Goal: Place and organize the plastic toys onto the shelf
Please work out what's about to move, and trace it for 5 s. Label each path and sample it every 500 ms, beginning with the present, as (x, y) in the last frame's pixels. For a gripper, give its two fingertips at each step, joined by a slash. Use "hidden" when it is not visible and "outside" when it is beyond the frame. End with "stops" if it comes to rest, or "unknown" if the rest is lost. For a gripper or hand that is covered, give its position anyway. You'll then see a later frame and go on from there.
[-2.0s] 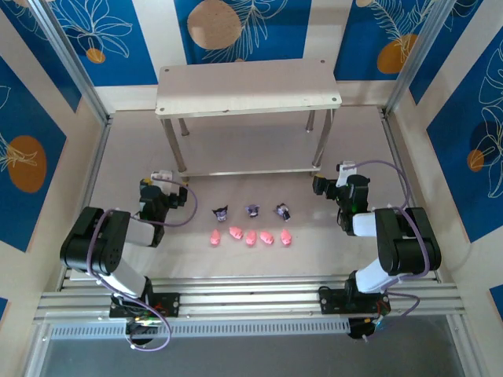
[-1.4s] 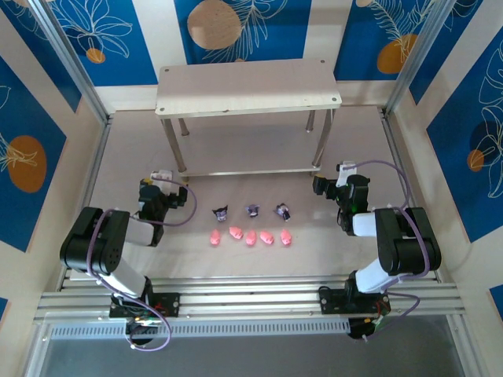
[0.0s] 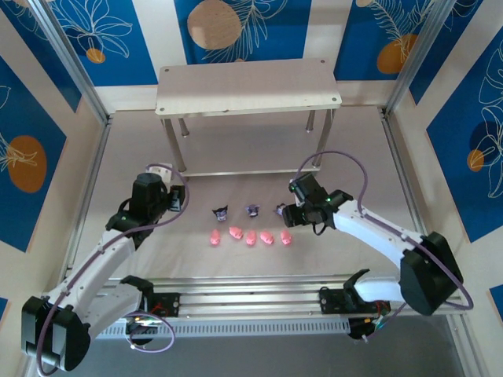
robot's right gripper: (289, 216)/(306, 212) (277, 211)/(294, 207) (278, 214)/(293, 210) (283, 214)/(289, 213) (284, 205)/(290, 204) (289, 173)/(295, 172) (286, 167)/(291, 166) (285, 162)/(290, 161) (283, 158)/(288, 157) (282, 156)/(291, 155) (279, 157)/(296, 157)

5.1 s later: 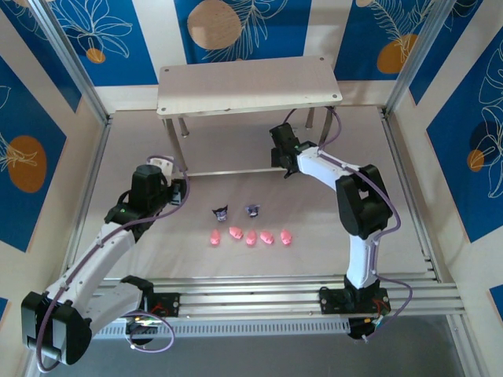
robot's left gripper: (172, 180)/(183, 181) (195, 194)/(206, 198) (238, 203)/(246, 213) (250, 205)/(256, 216) (253, 209)/(257, 216) (254, 209)/(258, 217) (255, 208)/(260, 216) (256, 207)/(261, 216) (256, 202)/(261, 212) (254, 207)/(259, 217) (255, 207)/(259, 217)
robot's right gripper: (279, 158)/(296, 157) (289, 171)/(307, 169) (302, 180)/(322, 180) (308, 184)/(327, 185) stops

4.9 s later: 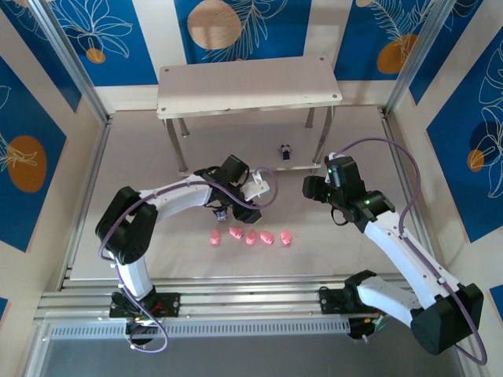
purple figurine: hidden hidden hidden hidden hidden (257, 208) (257, 208) hidden (260, 207) (262, 209) (259, 197)
robot's left gripper: (254, 208)/(259, 217) (256, 207)/(261, 217) (256, 207)/(261, 217) (256, 205)/(261, 214) (255, 197)/(261, 207) (248, 197)/(254, 208) (250, 201)/(256, 212) (253, 204)/(258, 215) (256, 204)/(261, 215) (257, 208)/(260, 213) (255, 201)/(258, 206)

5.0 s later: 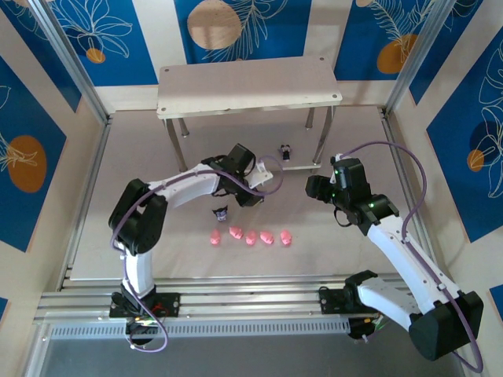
purple figurine: (259, 197) (259, 161) (257, 159) (256, 155) (256, 154) (256, 153) (256, 151) (256, 151) (256, 152) stops
robot's left gripper: (255, 196)/(258, 201) (252, 161)/(255, 164) (251, 162)/(255, 165) (249, 159)/(253, 163) (249, 158)/(254, 162) (248, 157)/(254, 162) (249, 155)/(255, 160) (248, 154)/(256, 160) (247, 154)/(255, 161) stops

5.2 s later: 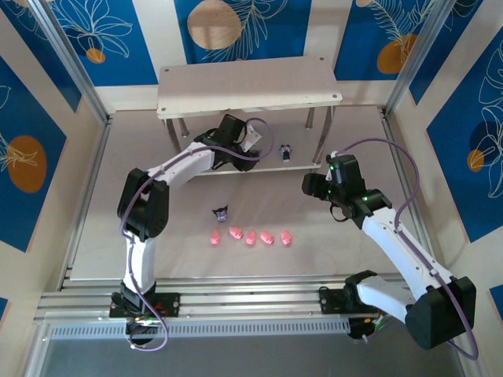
purple figurine with black pointed ears: (221, 213) (221, 213) (221, 213) (221, 213) (221, 213) (222, 212) (224, 208) (223, 175) (224, 159) stops
robot's left gripper: (243, 153)/(252, 161) (228, 162)/(238, 170) (214, 204)/(224, 212) (210, 209)/(223, 218) (209, 209)/(222, 218) (216, 214)/(224, 220) (220, 211)/(222, 213) (219, 178)/(222, 180) (221, 163)/(224, 164) (218, 165)/(221, 167) (216, 164)/(219, 165)

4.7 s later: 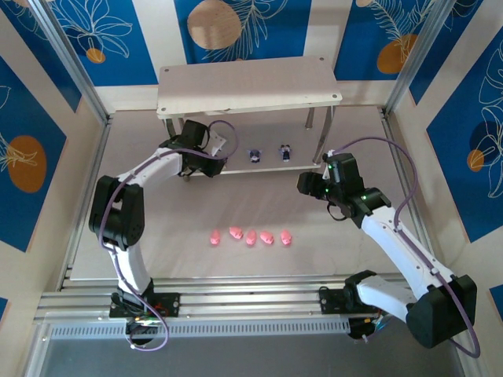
purple figurine with black pointed ears: (222, 161) (220, 157) (219, 156) (218, 154) (217, 152) (216, 146) (217, 145) (216, 145) (216, 145) (219, 161) (229, 182)
robot's left gripper: (217, 165)/(220, 167) (215, 162)/(219, 164) (215, 160)/(221, 163) (213, 159)/(221, 164) (211, 158)/(220, 163) (206, 151)/(218, 154) (206, 148)/(218, 149) (207, 152)/(219, 153) (212, 150)/(217, 150) (210, 170)/(215, 171) (224, 191)/(229, 194)
robot's right gripper: (302, 180)/(320, 184) (302, 180)/(319, 183) (301, 180)/(319, 183) (301, 180)/(319, 183) (301, 180)/(318, 183) (301, 180)/(318, 183) (300, 181)/(318, 184) (301, 180)/(318, 183) (302, 179)/(319, 182) (300, 179)/(317, 183) (280, 195)/(292, 198)

